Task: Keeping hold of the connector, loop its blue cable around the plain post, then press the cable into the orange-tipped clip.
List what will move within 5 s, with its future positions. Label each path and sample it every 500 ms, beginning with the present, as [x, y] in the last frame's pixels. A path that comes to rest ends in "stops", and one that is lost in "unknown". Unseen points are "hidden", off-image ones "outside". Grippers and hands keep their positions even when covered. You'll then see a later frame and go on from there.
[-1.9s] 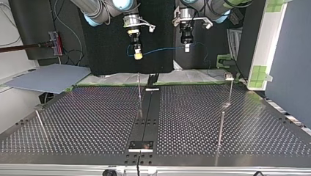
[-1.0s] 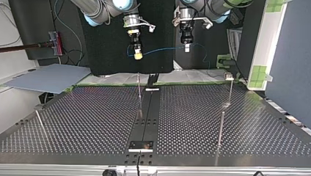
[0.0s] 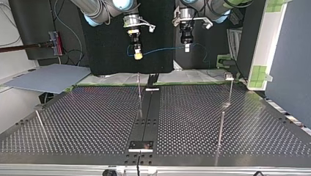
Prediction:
blue cable with connector: [176, 48] [176, 48] [176, 48] [176, 48] [176, 48] [176, 48] [176, 49] [177, 51] [178, 53] [179, 62] [185, 75]
robot's left gripper: [187, 51] [187, 51] [187, 51] [187, 51] [187, 51] [187, 51] [187, 51] [192, 53] [194, 51] [196, 62] [208, 73]
robot's right gripper: [139, 56] [139, 56] [139, 56] [139, 56] [139, 56] [139, 56] [139, 56] [143, 56] [145, 65] [147, 76] [146, 92]

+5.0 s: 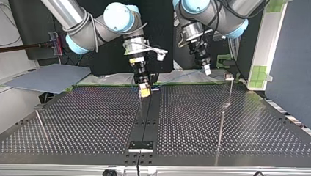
blue cable with connector: [185, 75] [193, 89] [201, 103] [208, 117] [212, 128] [213, 128] [211, 125] [207, 122] [203, 119] [201, 116] [199, 114]
robot's left gripper: [208, 73] [227, 84] [243, 101] [253, 123] [268, 141] [261, 138] [249, 133] [235, 127] [230, 125] stops
robot's right gripper: [146, 92] [138, 112] [133, 119] [140, 122] [143, 122] [145, 120] [151, 111] [151, 104] [153, 91] [154, 84] [156, 76]

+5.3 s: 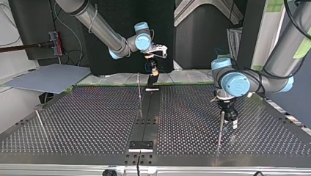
blue cable with connector: [198, 114] [198, 114] [198, 113] [197, 112] [197, 111] [198, 107] [200, 105] stops
robot's right gripper: [156, 71] [153, 65] [147, 59] [141, 51] [138, 51] [136, 54] [132, 53] [128, 52] [123, 54] [117, 64] [119, 60]

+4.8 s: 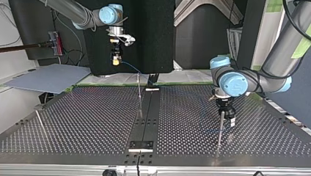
robot's left gripper: [229, 122] [231, 121] [234, 115] [244, 115] [247, 116] [237, 112] [243, 111] [241, 101] [251, 96] [253, 94] [238, 95]

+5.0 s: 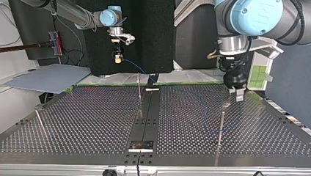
robot's left gripper: [238, 95] [226, 101] [224, 100] [231, 97] [230, 98] [216, 98] [211, 103] [201, 106] [189, 105] [192, 111] [193, 109]

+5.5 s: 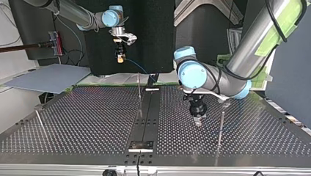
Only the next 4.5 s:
robot's left gripper: [201, 121] [202, 123] [202, 118] [208, 114] [205, 111] [204, 107] [205, 105] [200, 97] [191, 92] [190, 95]

